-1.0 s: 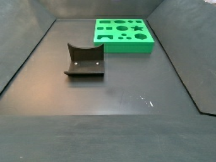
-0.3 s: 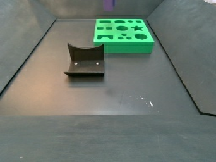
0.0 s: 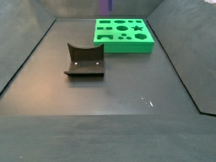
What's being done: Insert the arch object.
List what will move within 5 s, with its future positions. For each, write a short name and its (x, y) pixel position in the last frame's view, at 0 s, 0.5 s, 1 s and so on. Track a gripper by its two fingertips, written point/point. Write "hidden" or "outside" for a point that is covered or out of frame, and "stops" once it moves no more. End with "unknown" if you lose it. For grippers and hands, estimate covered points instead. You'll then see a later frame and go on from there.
purple arch peg: (106, 2) (106, 3) (108, 4) (108, 11) (105, 15) (105, 17) (105, 17) (105, 18) (108, 17) stops
robot gripper: outside outside outside outside (96, 4)/(109, 2) (96, 5)/(109, 2) (95, 6)/(109, 4) (95, 8)/(109, 5) (99, 7)/(112, 4) (100, 6)/(113, 4) (101, 8)/(113, 5)

